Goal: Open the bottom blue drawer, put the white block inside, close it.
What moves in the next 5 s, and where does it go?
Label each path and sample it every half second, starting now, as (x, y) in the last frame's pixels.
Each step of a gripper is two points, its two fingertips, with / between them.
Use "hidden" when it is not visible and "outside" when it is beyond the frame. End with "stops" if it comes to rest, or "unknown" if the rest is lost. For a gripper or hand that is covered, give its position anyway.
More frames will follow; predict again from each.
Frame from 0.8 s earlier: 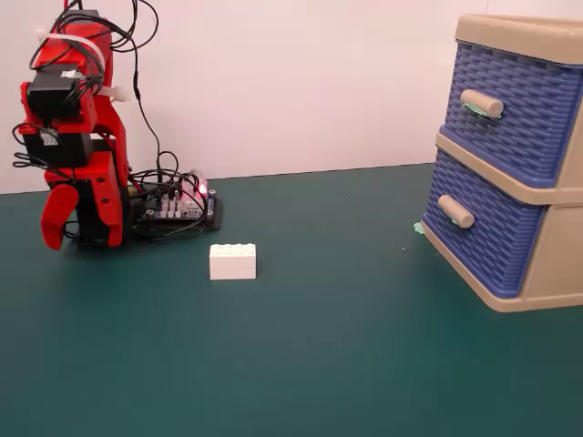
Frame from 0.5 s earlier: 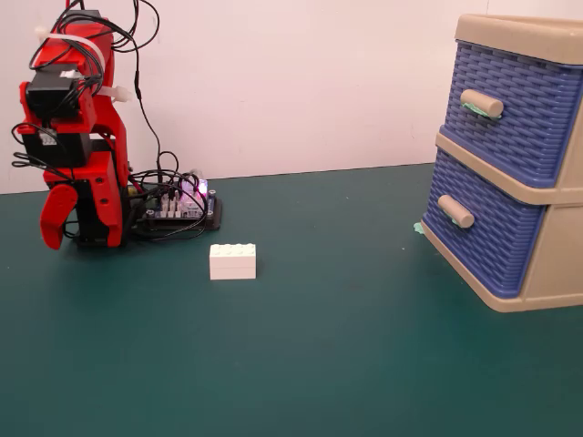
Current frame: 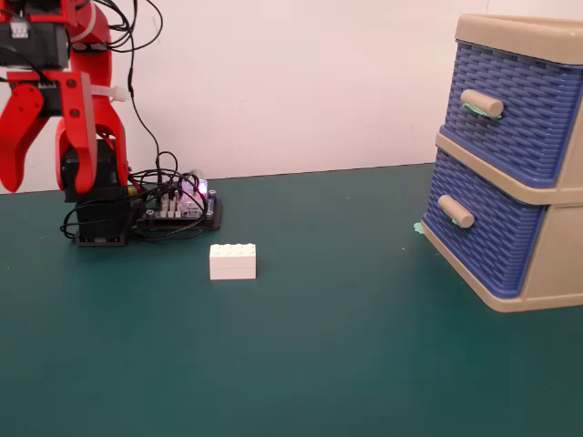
blue drawer with beige handle: (523, 217) (523, 217) (523, 217) (523, 217) (523, 217) (510, 218) (479, 220) (448, 224) (443, 226) stops
red robot gripper: (12, 190)/(83, 191) (274, 213)/(322, 178) (363, 231)/(385, 183) (428, 239)/(437, 186) (451, 231)/(457, 191) (436, 225)/(443, 196) (398, 226)/(408, 199) (324, 203)/(347, 165) (238, 172)/(270, 135) (203, 202)/(226, 186) (211, 249)/(232, 231)

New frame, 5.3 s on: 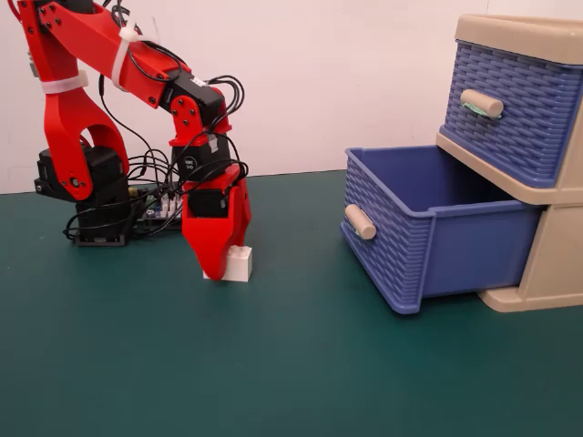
white block: (228, 262) (257, 177) (338, 106) (419, 121) hidden hidden hidden hidden hidden hidden hidden
blue drawer with beige handle: (443, 226) (443, 226) (443, 226) (443, 226) (443, 226) (459, 224) (499, 219) (524, 217) stops
red robot gripper: (215, 278)/(236, 258) (244, 197)/(261, 166) (323, 128)/(345, 90) (370, 128)/(407, 99) (306, 144)/(362, 121) (318, 202)/(373, 187) (387, 224)/(432, 199) (332, 168)/(387, 134) (126, 135)/(201, 111) (40, 238)/(107, 236) (52, 234)/(114, 231)

